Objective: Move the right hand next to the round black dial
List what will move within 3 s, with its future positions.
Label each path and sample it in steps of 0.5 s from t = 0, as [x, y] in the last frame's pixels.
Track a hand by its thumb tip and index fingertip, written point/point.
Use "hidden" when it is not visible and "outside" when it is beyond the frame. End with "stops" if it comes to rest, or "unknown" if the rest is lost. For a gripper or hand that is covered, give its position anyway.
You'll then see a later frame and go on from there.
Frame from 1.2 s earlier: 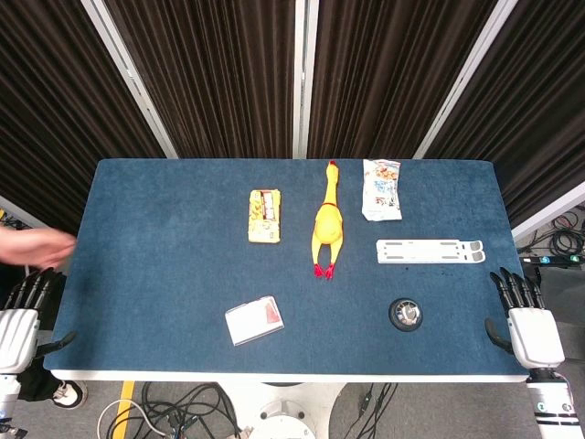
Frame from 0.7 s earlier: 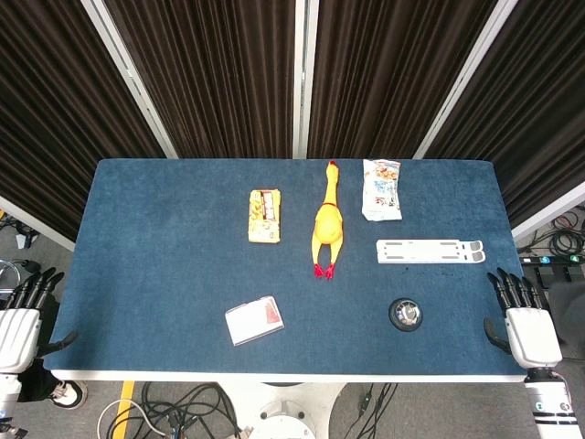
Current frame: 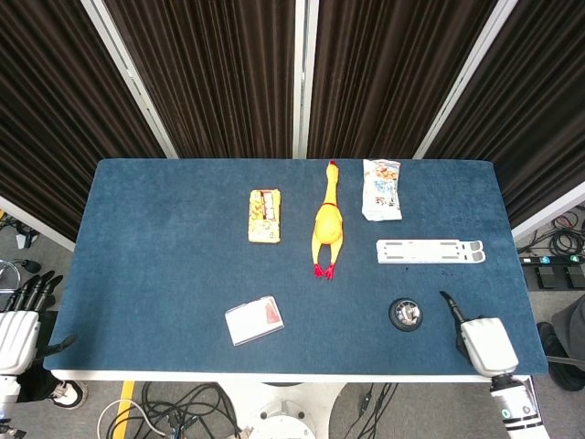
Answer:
right robot hand: [460, 338]/[442, 293] [436, 349]/[414, 310] [434, 350]/[412, 311] [436, 349]/[415, 310] [439, 346]/[418, 305] [438, 346]/[417, 306] [437, 349]/[416, 310]

